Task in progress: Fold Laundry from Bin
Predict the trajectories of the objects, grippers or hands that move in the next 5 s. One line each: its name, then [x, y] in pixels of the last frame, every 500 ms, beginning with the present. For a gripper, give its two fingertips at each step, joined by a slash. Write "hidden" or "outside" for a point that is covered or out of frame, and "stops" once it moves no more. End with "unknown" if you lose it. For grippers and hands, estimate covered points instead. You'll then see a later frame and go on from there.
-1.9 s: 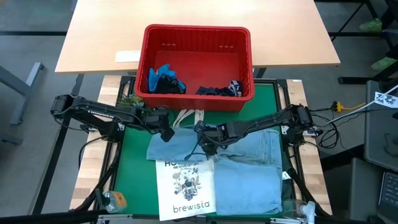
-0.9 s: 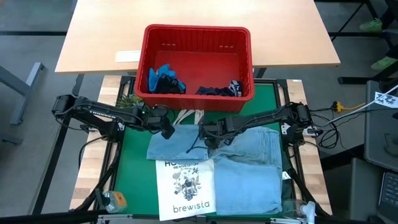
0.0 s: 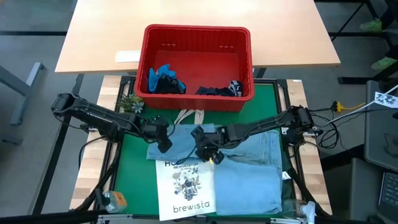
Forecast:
robot's left gripper: [167, 136]/[168, 137] [164, 142]/[165, 143] [164, 149]/[166, 150] [158, 153]/[159, 154] [152, 156]/[154, 157] [163, 156]/[164, 158] [169, 134]/[170, 135] [162, 123]/[164, 124] [160, 130]/[161, 131] [166, 126]/[168, 127] [172, 126]/[174, 127]
robot's right gripper: [200, 151]/[196, 145] [213, 153]/[209, 148] [213, 153]/[209, 148] [211, 155]/[207, 150] [211, 155]/[207, 150] [213, 145]/[208, 140] [209, 140]/[204, 136] [212, 135]/[209, 130] [211, 134]/[208, 129] stops

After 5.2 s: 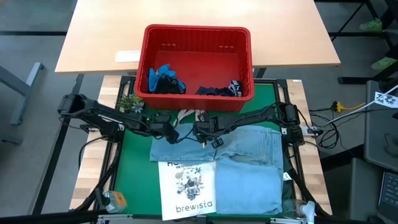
white printed tote bag: [187, 174] [187, 173] [187, 173] [187, 173] [187, 173] [178, 171] stops
robot's left gripper: [171, 126]/[173, 128] [167, 124]/[168, 125] [164, 124]/[165, 126] [164, 139]/[165, 140] [160, 144]/[161, 146] [150, 140]/[151, 142] [150, 142]/[151, 143] [141, 136]/[145, 140] [142, 137]/[147, 141] [143, 138]/[147, 140] [140, 138]/[140, 138]
robot's right gripper: [207, 133]/[205, 127] [209, 134]/[206, 128] [207, 134]/[204, 129] [203, 146]/[200, 141] [201, 152]/[197, 147] [192, 153]/[189, 148] [201, 150]/[196, 145] [224, 138]/[220, 133] [242, 135]/[241, 128] [242, 141]/[241, 134] [241, 146]/[239, 140]

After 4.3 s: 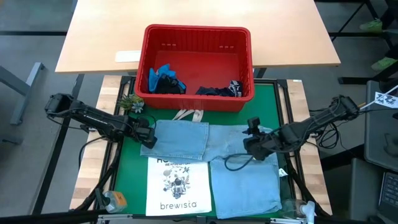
light blue jeans: [226, 163] [226, 163] [219, 161] [228, 163] [236, 164] [239, 165] [240, 167] stops
robot's left gripper: [141, 138]/[147, 141] [144, 140]/[145, 140] [134, 133]/[134, 133] [164, 127]/[164, 127] [209, 129]/[209, 129] [236, 124]/[236, 124] [259, 129]/[259, 129] [255, 128]/[255, 128] [254, 125]/[254, 125] [253, 123]/[255, 125] [253, 120]/[256, 127]
robot's right gripper: [244, 139]/[243, 133] [241, 146]/[240, 139] [239, 147]/[238, 140] [238, 145]/[236, 138] [247, 134]/[245, 127] [250, 130]/[248, 122] [256, 131]/[253, 124] [263, 129]/[260, 123] [262, 124]/[260, 118] [262, 123]/[259, 117] [263, 129]/[261, 122]

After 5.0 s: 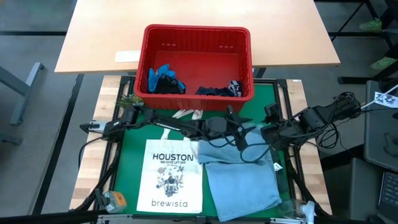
light blue jeans: [239, 169] [239, 169] [239, 169] [244, 166] [238, 164] [227, 166] stops
white printed tote bag: [172, 170] [172, 170] [172, 170] [172, 170] [171, 168] [164, 167] stops
dark grey cloth: [278, 171] [278, 171] [278, 171] [280, 170] [274, 170] [264, 172] stops
robot's left gripper: [253, 120]/[256, 127] [224, 135]/[225, 142] [217, 148]/[218, 154] [214, 149]/[215, 156] [206, 149]/[207, 155] [193, 153]/[193, 157] [197, 150]/[197, 153] [210, 140]/[211, 143] [209, 145]/[210, 148] [206, 148]/[207, 151] [211, 145]/[211, 149]
robot's right gripper: [263, 129]/[261, 122] [261, 134]/[261, 126] [255, 154]/[254, 148] [265, 150]/[265, 143] [263, 150]/[263, 144] [253, 156]/[251, 150] [248, 139]/[248, 132] [252, 133]/[252, 126] [252, 131]/[252, 125] [256, 126]/[257, 120] [248, 125]/[248, 118]

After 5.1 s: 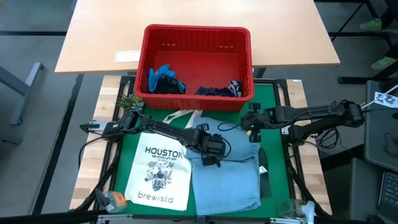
robot's left gripper: [211, 142]/[211, 145] [204, 126]/[205, 129] [201, 127]/[202, 130] [204, 127]/[205, 130] [209, 126]/[210, 129] [209, 129]/[210, 132] [209, 130]/[210, 133] [210, 135]/[211, 138] [213, 146]/[214, 149] [212, 147]/[213, 150] [211, 154]/[212, 157]
robot's right gripper: [245, 125]/[245, 119] [240, 129]/[240, 122] [249, 130]/[249, 124] [249, 124]/[249, 118] [236, 131]/[236, 124] [245, 131]/[246, 125] [247, 129]/[247, 123] [237, 121]/[238, 115] [241, 126]/[242, 120] [244, 126]/[245, 120] [240, 138]/[239, 132]

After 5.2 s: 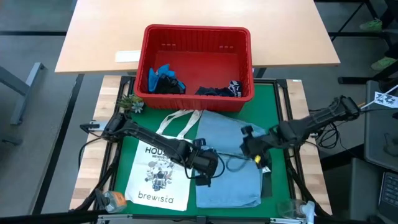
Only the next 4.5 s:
robot's left gripper: [210, 160]/[210, 164] [211, 157]/[211, 160] [212, 154]/[213, 162] [209, 165]/[209, 173] [209, 165]/[209, 173] [209, 164]/[210, 173] [209, 165]/[209, 173] [209, 165]/[210, 173] [209, 164]/[210, 173] [206, 169]/[206, 177]
robot's right gripper: [242, 154]/[239, 147] [244, 158]/[242, 151] [247, 165]/[244, 158] [256, 193]/[250, 186] [257, 205]/[252, 198] [259, 208]/[250, 196] [262, 208]/[251, 199] [260, 196]/[250, 189] [256, 194]/[250, 190] [250, 195]/[249, 194]

